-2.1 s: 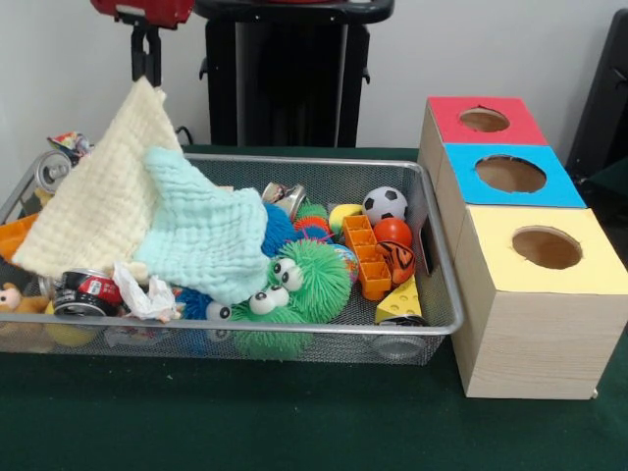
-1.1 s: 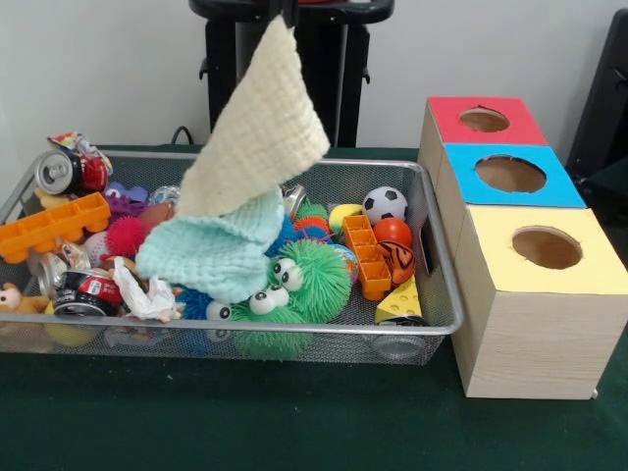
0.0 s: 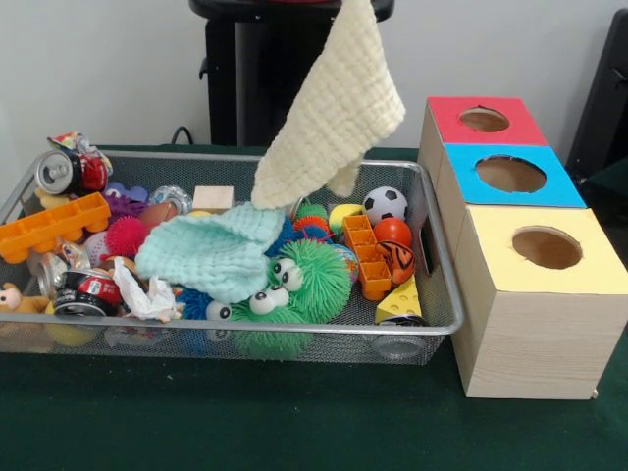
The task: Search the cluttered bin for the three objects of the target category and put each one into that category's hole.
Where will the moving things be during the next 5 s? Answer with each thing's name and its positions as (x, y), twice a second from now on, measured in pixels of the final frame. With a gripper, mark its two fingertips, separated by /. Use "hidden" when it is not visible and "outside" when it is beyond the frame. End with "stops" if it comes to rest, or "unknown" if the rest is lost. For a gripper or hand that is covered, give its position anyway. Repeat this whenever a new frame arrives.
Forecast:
pale yellow cloth: (332, 110) (337, 108) (348, 179) (351, 203) stops
gripper: outside outside outside outside outside outside (143, 24)/(113, 18) (168, 87)/(136, 82) (213, 115)/(182, 112) (217, 122)/(187, 121) (204, 119)/(176, 119)

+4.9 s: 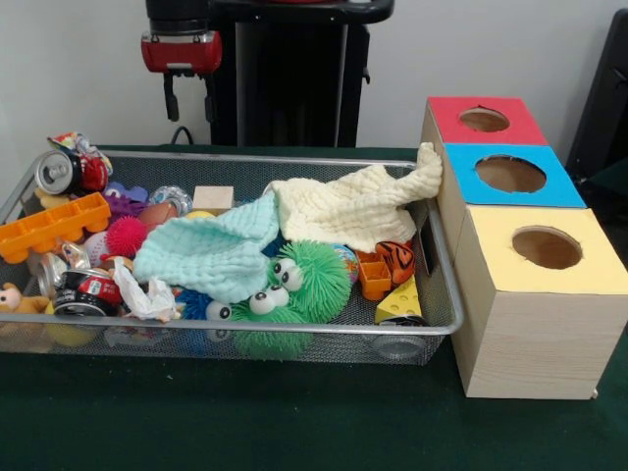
gripper: (204, 119)/(176, 119) (216, 123)/(188, 124) (216, 127)/(188, 128) (195, 130)/(167, 132) (189, 145)/(159, 146) (193, 160)/(163, 161) (187, 165)/(158, 167) (179, 174)/(150, 175) (186, 188)/(156, 189) (194, 196)/(164, 197) (185, 203)/(155, 203)

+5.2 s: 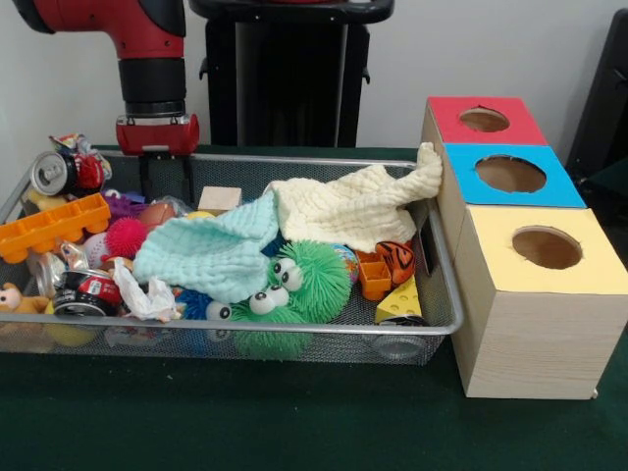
gripper: (181, 203)/(152, 204) (180, 203)/(150, 204) (181, 203)/(152, 205) (177, 204)/(157, 204) (166, 204)/(166, 204) (164, 203)/(164, 203) (181, 199)/(151, 200) (179, 197)/(150, 198) (166, 173)/(137, 173) (133, 149)/(103, 147) (147, 152)/(116, 151)

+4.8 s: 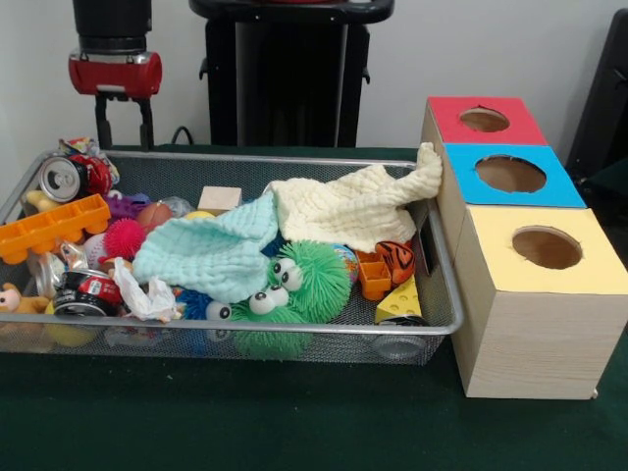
gripper: (138, 150)/(107, 148) (160, 155)/(128, 154) (174, 159)/(142, 159) (181, 163)/(149, 163) (179, 167)/(147, 168) (164, 175)/(132, 175) (167, 178)/(134, 178) (187, 183)/(154, 184) (184, 186)/(151, 187) (177, 192)/(143, 193) (185, 196)/(152, 197)

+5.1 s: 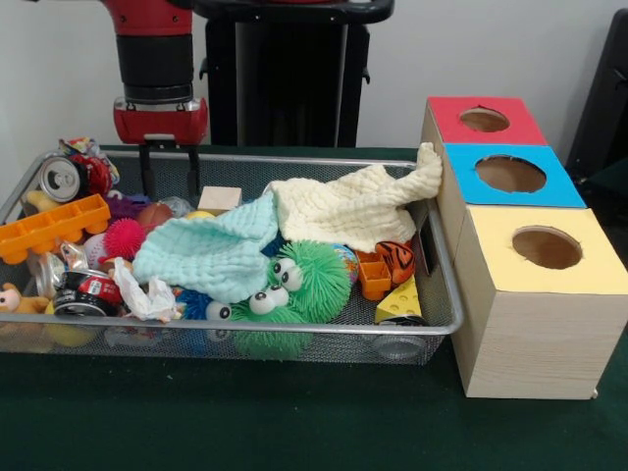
gripper: (185, 196)/(152, 197) (183, 195)/(151, 195) (180, 195)/(148, 195) (181, 197)/(148, 197) (175, 211)/(142, 211) stops

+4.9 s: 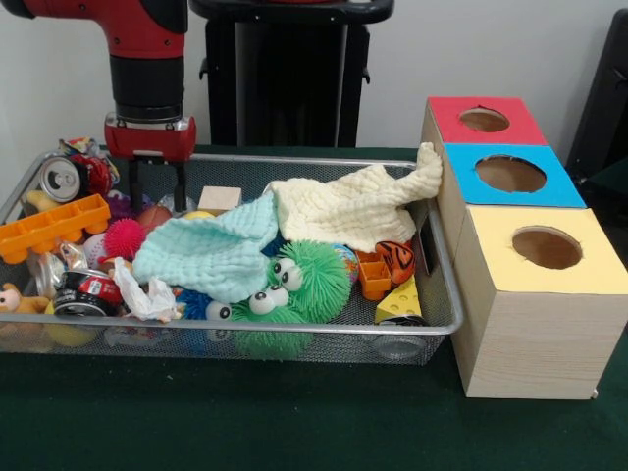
gripper: (171, 210)/(139, 209) (171, 211)/(140, 209) (184, 215)/(153, 214) (182, 217)/(152, 216) (182, 218)/(152, 217) (181, 221)/(151, 220) (180, 233)/(150, 232) (181, 239)/(151, 238) stops

